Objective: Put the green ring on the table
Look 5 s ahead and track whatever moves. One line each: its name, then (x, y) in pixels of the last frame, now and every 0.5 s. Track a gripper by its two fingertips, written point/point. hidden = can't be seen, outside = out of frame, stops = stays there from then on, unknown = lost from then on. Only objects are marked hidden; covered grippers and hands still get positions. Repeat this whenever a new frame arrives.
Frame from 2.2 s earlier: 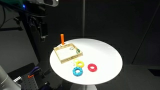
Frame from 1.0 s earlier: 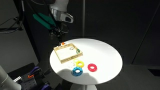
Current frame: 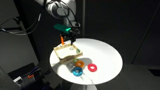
gripper: (71, 45)/(64, 42) (73, 45)/(66, 42) (76, 47)/(69, 45) (76, 49)/(70, 47) (77, 50)/(72, 48) (78, 51)/(72, 48) (77, 51)/(72, 49) (77, 52)/(72, 49) (77, 51)/(72, 49) (78, 51)/(73, 50) (77, 52)/(75, 51)

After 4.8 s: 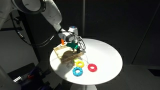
green ring: (78, 51) (78, 51) (78, 51) (78, 51) (79, 51) (79, 51) (80, 50) (79, 50) (76, 51) (74, 51) (74, 51)
gripper: (78, 52)/(74, 51) (76, 52)/(76, 52) (76, 52)/(76, 52) (78, 51)/(75, 51) (80, 51)/(75, 49) (80, 51)/(75, 50) (78, 51)/(77, 51) (78, 49)/(78, 49) (78, 46)/(78, 46) (78, 47)/(75, 46) (76, 49)/(70, 46)

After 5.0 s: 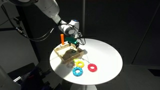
green ring: (74, 51) (74, 51) (74, 51) (74, 51) (74, 51) (74, 51) (74, 51) (76, 49) (79, 50) (84, 58) (85, 59)
gripper: (76, 49)/(70, 46) (75, 50)/(69, 48) (75, 51)/(69, 49) (76, 51)/(70, 50) (76, 51)/(71, 50) (76, 52)/(71, 51) (76, 52)/(72, 51) (78, 49)/(74, 49) (82, 51)/(77, 50) (85, 57)/(79, 55) (77, 60)/(70, 56)

